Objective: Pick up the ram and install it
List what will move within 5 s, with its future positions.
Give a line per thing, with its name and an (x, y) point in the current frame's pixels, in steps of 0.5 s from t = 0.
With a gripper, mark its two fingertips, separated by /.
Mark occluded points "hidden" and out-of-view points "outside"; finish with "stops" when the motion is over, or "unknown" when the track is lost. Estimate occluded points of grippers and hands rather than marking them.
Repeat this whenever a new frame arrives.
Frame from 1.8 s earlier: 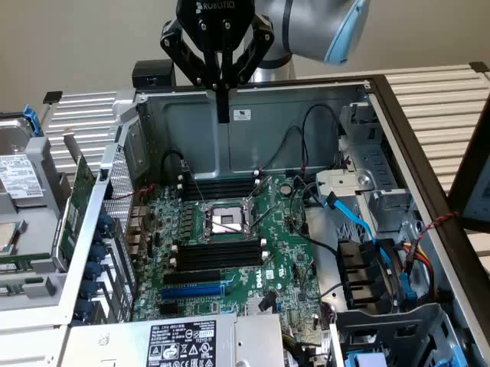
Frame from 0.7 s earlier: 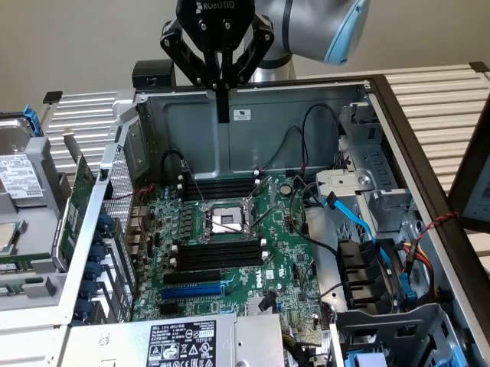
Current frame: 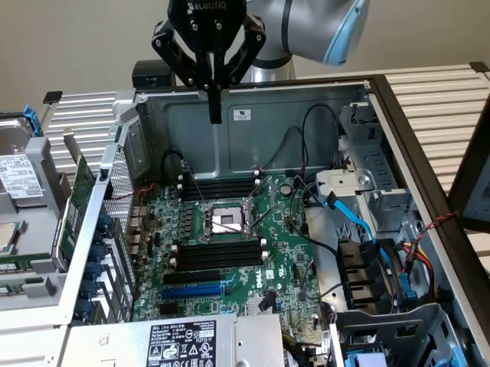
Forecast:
black Robotiq gripper: (214, 123)/(219, 123) (197, 125)/(203, 125) (180, 126)/(185, 126) (162, 128)/(168, 128) (145, 129)/(150, 129) (127, 130)/(132, 130) (108, 132)/(114, 132) (90, 134)/(95, 133) (73, 135)/(78, 134) (57, 137)/(62, 136) (42, 139)/(47, 138)

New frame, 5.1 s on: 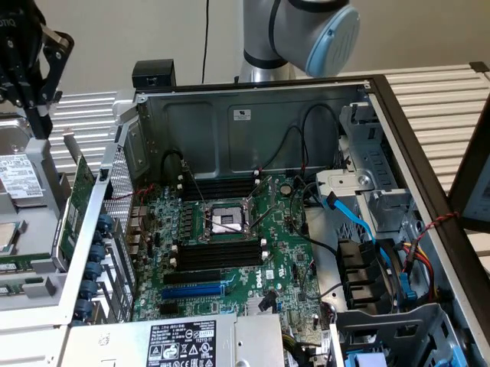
black Robotiq gripper: (39, 139)/(44, 138) (21, 141)/(26, 140) (10, 142)/(15, 141) outside outside outside outside outside outside outside outside

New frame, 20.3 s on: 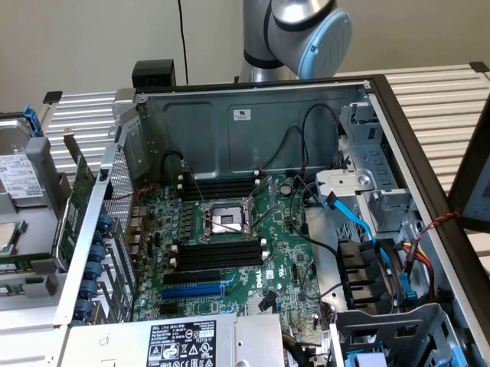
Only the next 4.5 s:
black Robotiq gripper: outside outside outside outside (5, 255)/(0, 285) (7, 259)/(3, 287) (10, 264)/(6, 289) (12, 269)/(10, 291) (14, 274)/(13, 292) (15, 278)/(16, 292)

